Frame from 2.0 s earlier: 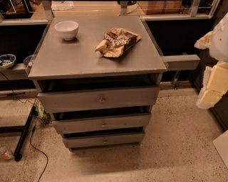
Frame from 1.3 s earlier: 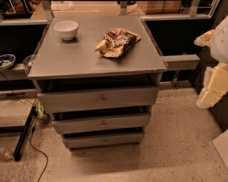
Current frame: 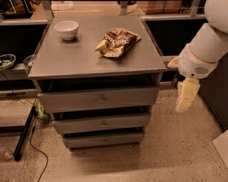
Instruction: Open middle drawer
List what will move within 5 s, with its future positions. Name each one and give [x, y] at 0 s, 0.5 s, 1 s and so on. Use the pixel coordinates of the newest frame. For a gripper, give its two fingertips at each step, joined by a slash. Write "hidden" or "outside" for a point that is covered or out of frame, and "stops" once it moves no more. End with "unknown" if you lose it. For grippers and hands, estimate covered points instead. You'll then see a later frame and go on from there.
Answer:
robot gripper: [180, 110]/[169, 65] [180, 118]/[167, 73] [180, 132]/[166, 84] [180, 146]/[165, 94] [180, 155]/[164, 101] [176, 151]/[163, 98] [168, 144]/[162, 94] [168, 143]/[161, 94] [166, 141]/[159, 95] [162, 133]/[153, 91] [159, 134]/[149, 94]

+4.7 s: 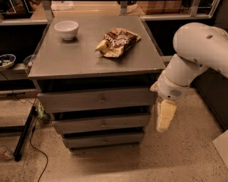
robot gripper: [161, 130]/[151, 89] [159, 136]/[149, 97] [157, 143]/[146, 104] [155, 149]/[144, 112] [154, 154]/[143, 118] [152, 155]/[144, 120] [149, 151]/[146, 118] [149, 151]/[146, 118] [146, 149]/[143, 117] [143, 147]/[141, 116] [144, 149]/[144, 117]

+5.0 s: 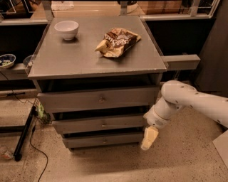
robot gripper: [144, 149]/[144, 117] [144, 147]/[145, 116] [140, 144]/[141, 113] [136, 141]/[137, 112] [135, 143]/[137, 113] [133, 143]/[136, 114] [132, 143]/[134, 114] [131, 143]/[134, 114] [129, 141]/[133, 113] [127, 137]/[131, 110] [124, 136]/[129, 109]

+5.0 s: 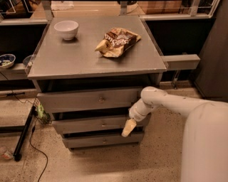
robot gripper: [124, 136]/[129, 109] [124, 137]/[129, 111] [124, 138]/[129, 111] [125, 138]/[130, 112] [129, 142]/[132, 115] [132, 145]/[134, 117] [130, 143]/[133, 116] [127, 141]/[133, 114] [126, 139]/[133, 113] [126, 137]/[132, 112] [124, 135]/[131, 111]

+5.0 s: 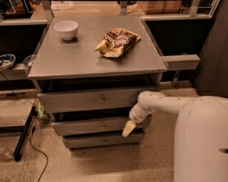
robot gripper: [124, 135]/[131, 111] [125, 137]/[131, 113] [125, 139]/[131, 114] [125, 138]/[130, 115] [126, 133]/[129, 117] [128, 128]/[129, 120] [128, 126]/[129, 121] [128, 126]/[129, 121] [129, 125]/[130, 120] stops

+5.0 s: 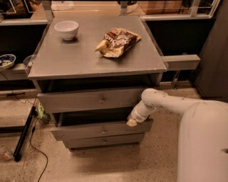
robot gripper: [128, 124]/[129, 119] [130, 128]/[130, 123] [130, 130]/[130, 125] [130, 130]/[130, 125] [129, 135]/[131, 123] [129, 141]/[133, 118] [129, 143]/[134, 114] [127, 143]/[133, 114] [125, 143]/[131, 116] [124, 144]/[130, 117] [123, 145]/[129, 119]

